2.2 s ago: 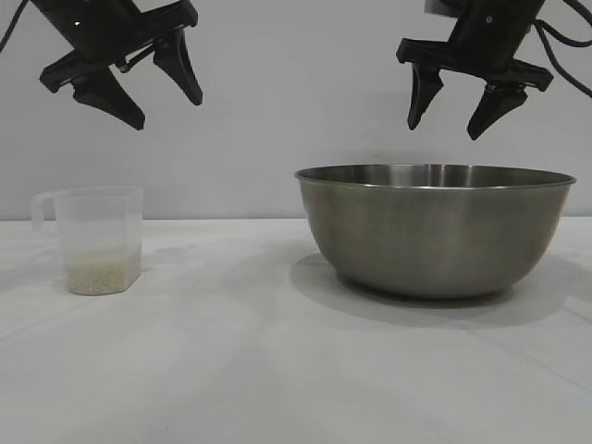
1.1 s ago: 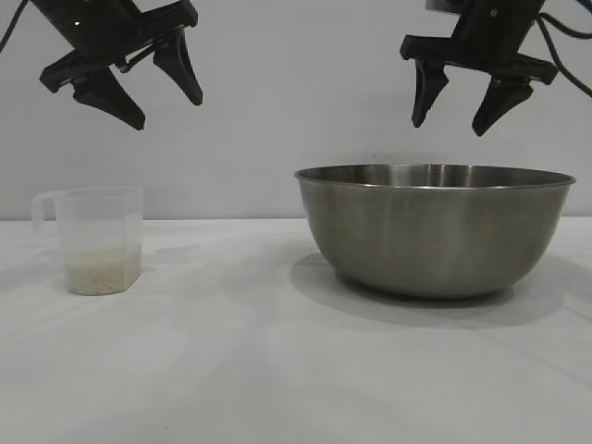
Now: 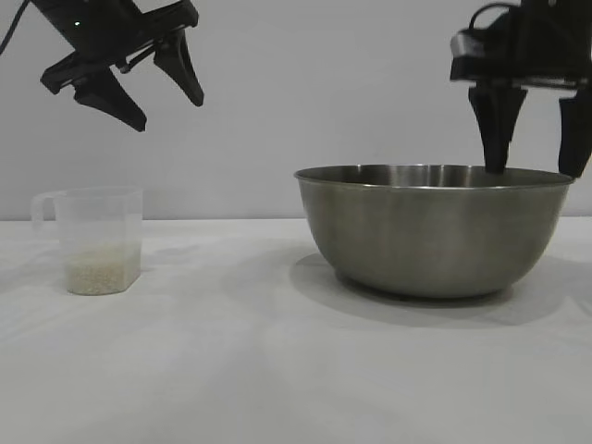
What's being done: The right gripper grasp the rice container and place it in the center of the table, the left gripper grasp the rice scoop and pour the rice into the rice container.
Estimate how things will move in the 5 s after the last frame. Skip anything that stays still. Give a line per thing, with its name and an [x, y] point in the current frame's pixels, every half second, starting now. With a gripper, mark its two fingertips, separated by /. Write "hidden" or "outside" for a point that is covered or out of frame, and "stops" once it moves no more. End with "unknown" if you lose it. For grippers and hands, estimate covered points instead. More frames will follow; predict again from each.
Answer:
stainless steel bowl: [435, 229] [403, 230] [353, 234] [309, 238] stops
left gripper: [142, 130]/[200, 105] [142, 130]/[200, 105] [142, 130]/[200, 105] [142, 130]/[200, 105] [143, 130]/[200, 104] [144, 130]/[202, 103] [144, 130]/[202, 103] [144, 130]/[202, 103] [144, 130]/[202, 103] [143, 130]/[200, 105] [116, 108]/[173, 94]
right gripper: [495, 173]/[570, 177] [496, 193]/[531, 196] [467, 210]/[481, 212] [414, 201]/[444, 206] [432, 131]/[491, 138] [512, 49]/[576, 55] outside outside outside outside outside

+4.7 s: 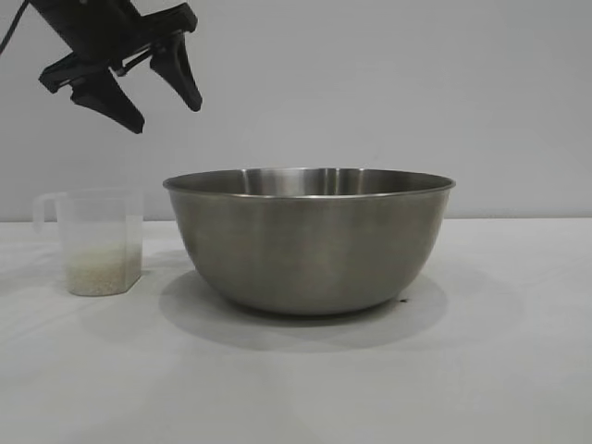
left gripper: [140, 132]/[197, 110] [102, 95]/[160, 85] [5, 10]/[68, 2] outside outside outside outside outside outside [28, 231]/[25, 201] [41, 228]/[50, 206]

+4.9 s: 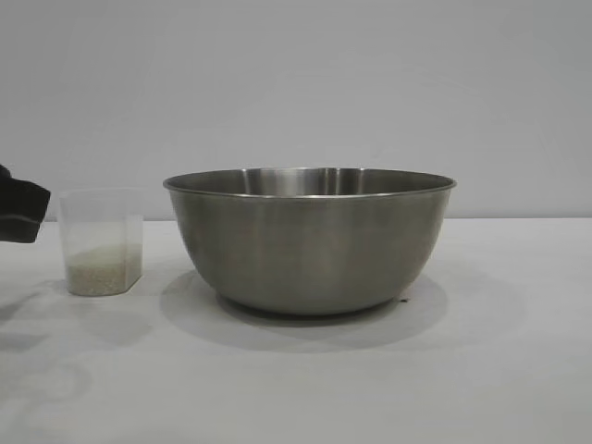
clear plastic measuring cup: [96, 240] [97, 240] [107, 239] [116, 238] [134, 219] [176, 147] [218, 74] [247, 52] [261, 56] [266, 87] [270, 118]
left gripper: [39, 228]/[46, 205] [54, 229]/[69, 210] [75, 227]/[84, 212] [97, 224]/[99, 215] [122, 201]/[120, 196] [161, 113]/[158, 108] [200, 26]/[196, 21] [234, 1]/[231, 0] [269, 0]/[267, 0] [291, 33]/[291, 29] [306, 69]/[309, 58]

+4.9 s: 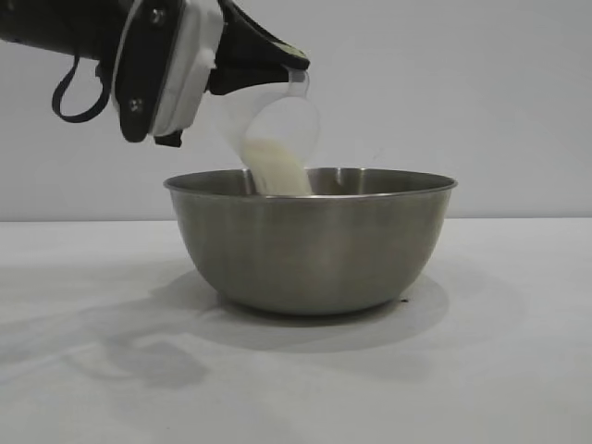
clear plastic measuring cup: [269, 120] [275, 106] [281, 92] [284, 90] [269, 84] [249, 76] [199, 77] [121, 133] [95, 217] [99, 228] [96, 235]
left gripper: [305, 70]/[308, 60] [312, 59]/[315, 48] [319, 48]/[323, 36] [322, 46]/[326, 34] [299, 38]/[302, 25] [269, 28]/[272, 14] [199, 54]/[201, 46] [129, 112]/[130, 106] [96, 189]/[97, 183] [94, 217]/[95, 212] [46, 264]/[55, 247]

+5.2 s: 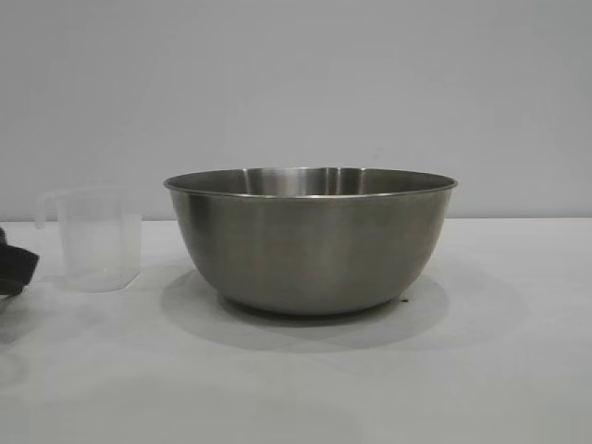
left gripper: [22, 287]/[35, 265] [16, 219]/[7, 177] [0, 188]/[3, 152] [0, 83]/[0, 41] outside outside outside outside outside outside outside

